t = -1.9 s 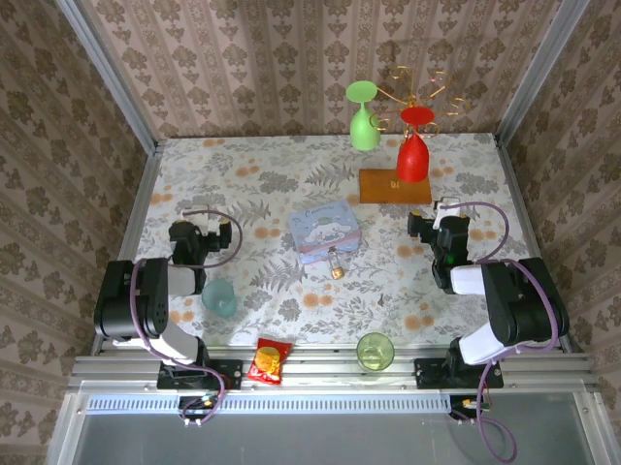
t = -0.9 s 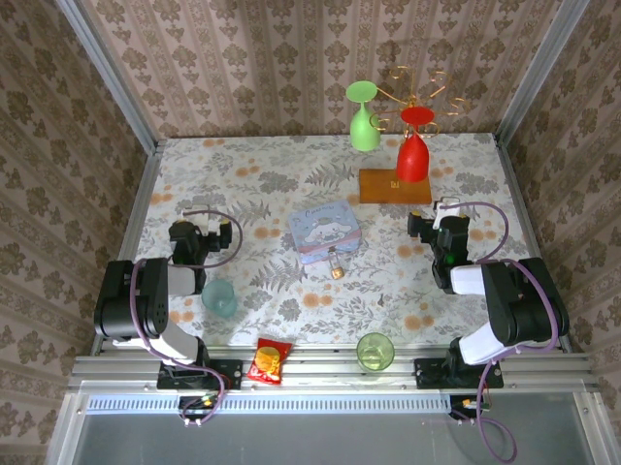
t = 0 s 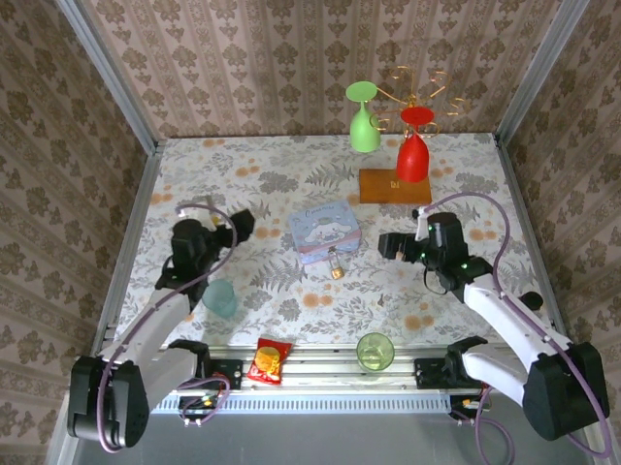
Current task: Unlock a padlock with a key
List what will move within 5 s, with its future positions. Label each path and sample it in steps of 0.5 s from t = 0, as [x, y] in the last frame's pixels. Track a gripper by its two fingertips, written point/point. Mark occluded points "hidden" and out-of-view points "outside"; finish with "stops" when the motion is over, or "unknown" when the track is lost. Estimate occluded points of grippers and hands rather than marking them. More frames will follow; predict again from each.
small metal key: [380, 300] [380, 300] hidden hidden hidden [364, 263] [345, 276] hidden hidden [333, 299] [333, 284]
robot's left gripper: [219, 217]/[247, 208] [275, 255]/[304, 253] [286, 257]/[317, 255] [291, 255]/[320, 251] [291, 255]/[320, 252] [310, 259]/[330, 250] [336, 261]/[344, 252] [344, 268]/[349, 263] [344, 276]/[346, 273] [345, 277]/[346, 276] [328, 259]/[329, 259]
robot's right gripper: [383, 237]/[415, 236] [369, 290]/[393, 286] [372, 301]/[386, 299] [370, 305]/[380, 302] [377, 296]/[378, 296] [370, 267]/[370, 267] [346, 277]/[346, 277] [341, 285]/[341, 284] [339, 287]/[339, 287] [339, 290]/[341, 287] [343, 276]/[356, 264]

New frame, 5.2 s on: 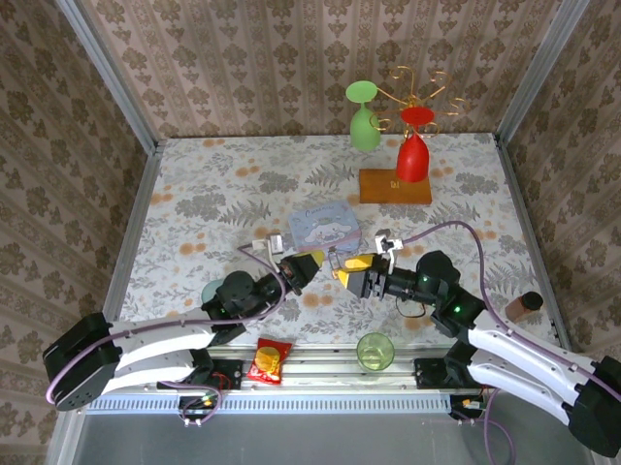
small metal key: [334, 274] [326, 265] [325, 264] [324, 264] [323, 262] [323, 262] [323, 264] [328, 273] stops
robot's left gripper: [322, 252]/[323, 252] [327, 252]/[328, 252] [326, 247]/[326, 247] [325, 247]/[326, 247] [322, 245]/[322, 245] [324, 246]/[324, 246] [322, 248]/[322, 248] [311, 246]/[314, 247] [318, 260]/[325, 263] [328, 264]/[331, 266] [332, 264]/[332, 265]
robot's right gripper: [339, 271]/[345, 261] [327, 267]/[329, 262] [326, 265]/[328, 261] [325, 266]/[326, 260] [325, 264]/[328, 255] [323, 263]/[325, 257] [323, 260]/[323, 260] [332, 271]/[332, 271] [335, 272]/[335, 272] [333, 277]/[333, 277] [332, 277]/[335, 272]

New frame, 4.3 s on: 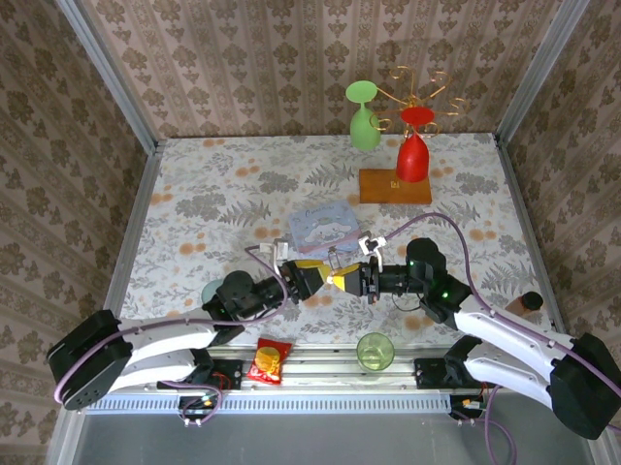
small metal key: [329, 280] [328, 276] [326, 272] [327, 269] [326, 267] [328, 266] [329, 268] [328, 269] [327, 269] [329, 271] [340, 278]
robot's left gripper: [324, 262]/[329, 266] [332, 265]/[332, 265] [332, 259]/[332, 259] [329, 253]/[329, 253] [328, 252]/[328, 252] [328, 251]/[328, 251] [330, 253]/[330, 253] [330, 253]/[330, 253] [329, 251]/[329, 251] [329, 251]/[329, 252] [305, 251]/[324, 250]
robot's right gripper: [333, 277]/[333, 277] [333, 276]/[333, 276] [330, 272]/[333, 261] [328, 268]/[329, 263] [329, 264]/[329, 263] [330, 263]/[330, 263] [332, 266]/[332, 266] [331, 271]/[334, 262] [328, 271]/[329, 267] [329, 269]/[330, 269] [343, 275]/[344, 275]

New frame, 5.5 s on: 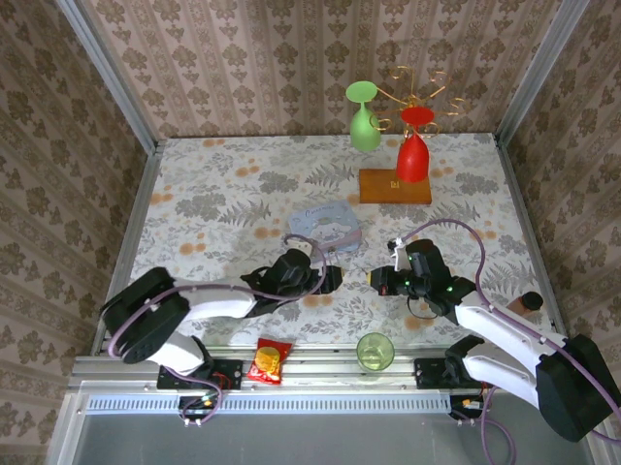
small metal key: [367, 274] [368, 276] [370, 279] [362, 281] [355, 284] [350, 277] [345, 271] [344, 269] stops
brass padlock: [336, 266] [336, 266] [336, 266] [337, 264] [339, 262] [337, 258] [335, 255] stops
robot's left gripper: [318, 271]/[341, 271] [332, 267]/[351, 266] [341, 266]/[353, 266] [346, 265]/[349, 265] [342, 265]/[344, 264] [339, 262]/[340, 261] [337, 255]/[338, 254] stops
robot's right gripper: [368, 275]/[368, 275] [370, 277]/[371, 277] [372, 280]/[372, 280] [368, 286]/[369, 286] [359, 285]/[359, 285] [348, 282]/[349, 282] [346, 271]/[346, 271] stops

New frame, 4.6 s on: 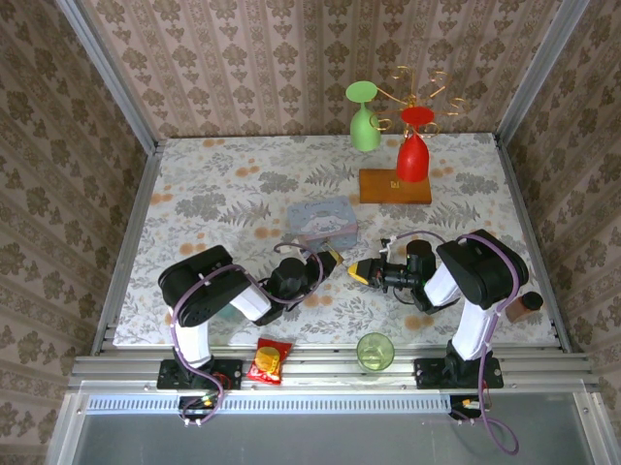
small metal key: [345, 267] [346, 264] [346, 261] [347, 258] [347, 257] [349, 254] [350, 251] [351, 254] [354, 257] [357, 255] [356, 252]
brass padlock: [335, 253] [336, 251] [336, 249] [337, 247] [338, 245] [339, 242] [341, 238] [343, 241] [347, 244] [350, 244] [351, 242]
light blue tin box: [323, 225] [324, 224] [324, 223] [324, 222] [325, 222] [325, 220] [326, 218] [328, 217] [332, 219] [337, 221] [338, 222]
robot's left gripper: [337, 255]/[338, 254] [337, 255]/[338, 254] [340, 253]/[341, 252] [340, 248]/[341, 247] [342, 249]/[342, 247] [340, 244]/[340, 243] [342, 240]/[343, 239] [347, 245]/[348, 243] [349, 247]/[350, 246] [354, 247]/[355, 246] [355, 244]/[355, 243]
robot's right gripper: [349, 268]/[349, 269] [347, 266]/[347, 267] [348, 264]/[349, 264] [348, 257]/[348, 258] [349, 258]/[349, 259] [346, 254]/[346, 255] [349, 249]/[349, 250] [352, 257]/[352, 257] [353, 260]/[353, 260] [358, 257]/[358, 257] [358, 253]/[358, 253]

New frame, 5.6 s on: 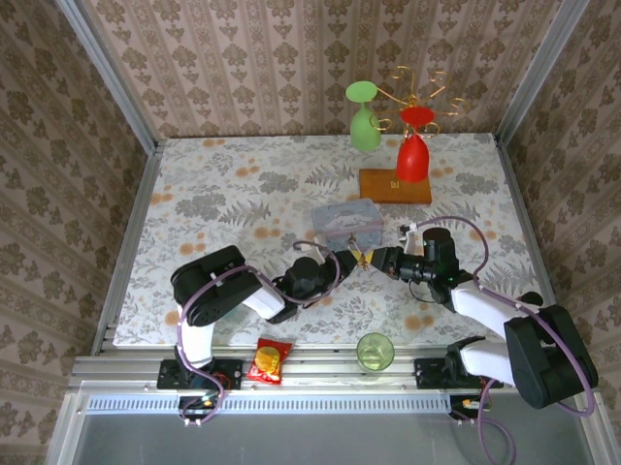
small metal key: [365, 264] [364, 268] [363, 270] [362, 272] [361, 273] [361, 272] [361, 271] hidden hidden hidden [356, 278]
brass padlock: [358, 254] [358, 257] [358, 259] [357, 262] [357, 263] [357, 262] [356, 260] [356, 260] [356, 260] [354, 264] [353, 269]
robot's left gripper: [360, 255]/[361, 254] [361, 258]/[361, 257] [360, 260]/[361, 259] [359, 262]/[360, 261] [361, 264]/[361, 263] [360, 263]/[361, 263] [359, 263]/[360, 262] [358, 263]/[359, 262] [359, 261]/[360, 260] [357, 271]/[358, 270] [356, 272]/[357, 270]
robot's right gripper: [366, 256]/[369, 258] [367, 269]/[368, 269] [361, 270]/[362, 270] [362, 273]/[371, 274] [358, 277]/[362, 277] [359, 275]/[372, 273] [361, 273]/[371, 271] [359, 273]/[371, 269] [359, 272]/[363, 270] [356, 284]/[359, 283] [353, 285]/[356, 285]

